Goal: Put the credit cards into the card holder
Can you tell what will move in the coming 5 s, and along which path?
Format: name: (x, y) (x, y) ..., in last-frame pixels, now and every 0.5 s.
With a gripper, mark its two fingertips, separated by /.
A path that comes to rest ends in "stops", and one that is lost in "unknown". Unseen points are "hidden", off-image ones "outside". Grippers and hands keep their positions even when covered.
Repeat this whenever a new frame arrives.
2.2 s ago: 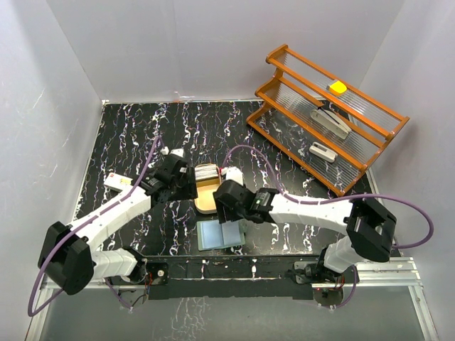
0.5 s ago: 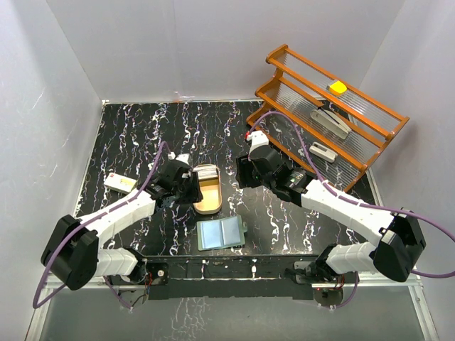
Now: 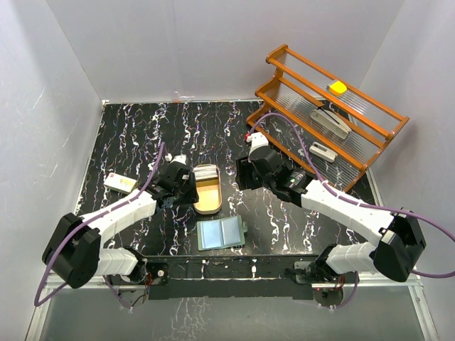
tan oval card tray: (208, 189) (208, 189) (213, 189) (218, 189) (222, 189) (223, 189) (224, 187) (225, 185) (225, 185) (225, 183) (225, 181)
orange credit card with dark stripe: (207, 181) (208, 181) (213, 181) (219, 181) (223, 181) hidden hidden hidden hidden hidden hidden
robot's left gripper: (187, 198)/(197, 197) (194, 198)/(196, 198) (204, 193)/(206, 194) (203, 184)/(211, 185) (190, 195)/(198, 192) (192, 201)/(199, 197) (199, 201)/(207, 197) (200, 201)/(208, 197) (201, 201)/(208, 197) (200, 202)/(207, 197) (197, 203)/(204, 199)
robot's right gripper: (237, 178)/(250, 175) (238, 179)/(251, 175) (238, 180)/(251, 175) (227, 183)/(243, 174) (223, 183)/(238, 166) (222, 179)/(233, 160) (225, 176)/(233, 160) (227, 173)/(232, 162) (227, 173)/(232, 164) (228, 172)/(231, 166) (226, 171)/(227, 169)

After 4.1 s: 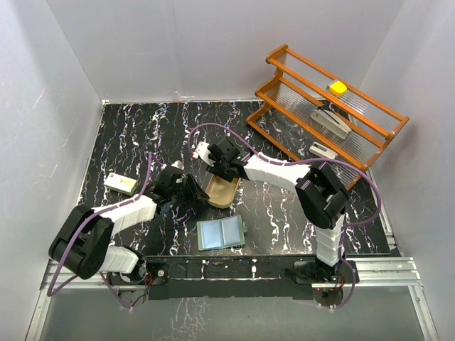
orange credit card with dark stripe: hidden hidden hidden (220, 188) (220, 214) (223, 226) (226, 229) (225, 232) stops
robot's left gripper: (201, 201)/(208, 197) (200, 202)/(207, 197) (195, 203)/(202, 199) (196, 210)/(197, 209) (196, 224)/(197, 224) (196, 229)/(196, 229) (196, 229)/(196, 228) (195, 229)/(196, 228) (192, 233)/(194, 232) (195, 237)/(197, 235) (197, 239)/(198, 237)
robot's right gripper: (227, 173)/(231, 165) (228, 171)/(230, 166) (223, 173)/(224, 172) (222, 191)/(223, 190) (220, 214)/(222, 213) (225, 226)/(226, 226) (227, 226)/(229, 226) (225, 228)/(227, 228) (227, 229)/(229, 229) stops

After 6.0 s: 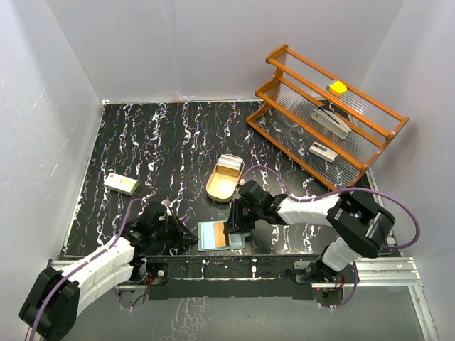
orange credit card with dark stripe: (222, 234) (222, 234) (219, 234) (213, 234) stops
robot's left gripper: (197, 239)/(198, 238) (198, 239)/(198, 239) (198, 239)/(199, 238) (197, 237)/(199, 235) (189, 217)/(199, 210) (177, 207)/(197, 199) (170, 204)/(192, 201) (164, 202)/(186, 199) stops
robot's right gripper: (224, 231)/(228, 232) (222, 228)/(234, 229) (212, 234)/(225, 233) (208, 235)/(221, 234) (209, 218)/(224, 214) (217, 174)/(232, 167) (221, 175)/(234, 161) (225, 168)/(235, 154) (227, 166)/(233, 156) (228, 163)/(230, 159) (226, 164)/(227, 162)

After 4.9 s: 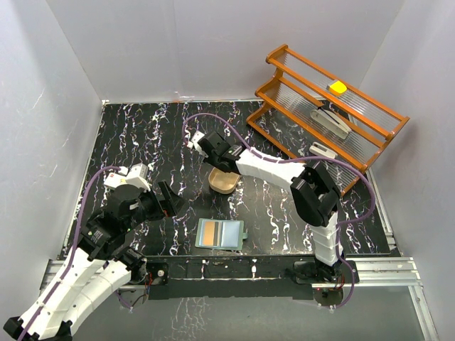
orange credit card with printed face: hidden hidden (213, 196) (208, 205) (204, 211) (198, 219) (204, 224) (210, 227) (215, 229) (216, 231) (216, 234)
robot's left gripper: (163, 203)/(185, 199) (168, 211)/(189, 204) (191, 205)/(199, 200) (205, 203)/(205, 202) (199, 207)/(199, 207) (195, 217)/(195, 217) (200, 226)/(201, 226) (206, 225)/(207, 224) (213, 227)/(213, 226) (213, 229)/(213, 229) (212, 234)/(212, 233)
robot's right gripper: (226, 162)/(227, 160) (218, 171)/(219, 169) (218, 199)/(219, 198) (214, 198)/(215, 198) (217, 202)/(220, 201) (240, 211)/(248, 212) (236, 223)/(245, 224) (235, 230)/(242, 231) (238, 236)/(244, 236) stops

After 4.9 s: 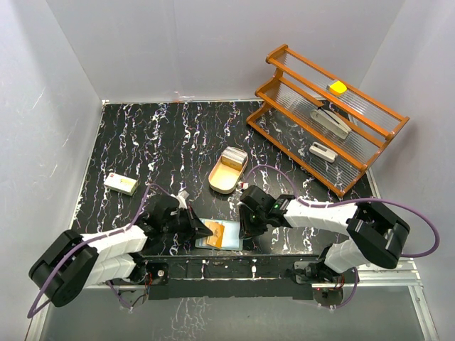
orange credit card with printed face: (215, 234) (218, 234) (222, 234) (220, 234) (220, 233) (222, 234) (224, 235) (226, 235) (229, 235) stops
robot's left gripper: (212, 233)/(212, 233) (214, 233)/(215, 232) (217, 233)/(218, 232) (215, 230)/(215, 230) (217, 232)/(218, 232) (213, 231)/(222, 227) (214, 231)/(224, 227) (219, 231)/(229, 226) (226, 233)/(235, 228) (216, 229)/(227, 224) (221, 231)/(232, 226)

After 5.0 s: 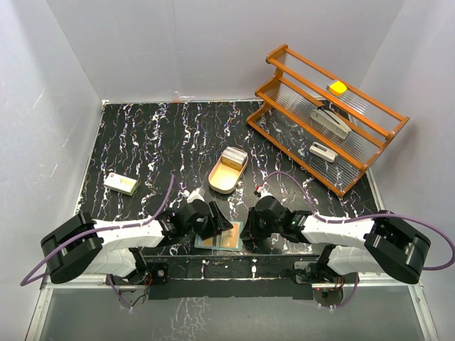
robot's left gripper: (221, 231)/(231, 225) (222, 229)/(234, 224) (199, 219)/(210, 213) (200, 232)/(209, 227) (202, 237)/(209, 231) (201, 235)/(208, 230) (200, 233)/(208, 227) (206, 228)/(212, 223) (209, 227)/(215, 220) (211, 225)/(216, 218) (218, 228)/(224, 222)
robot's right gripper: (240, 235)/(243, 235) (243, 234)/(246, 234) (238, 228)/(243, 228) (222, 227)/(228, 228) (217, 229)/(222, 230) (219, 233)/(221, 233) (218, 233)/(220, 233) (217, 233)/(219, 233) (216, 232)/(218, 232) (224, 228)/(227, 228) (225, 228)/(228, 227)

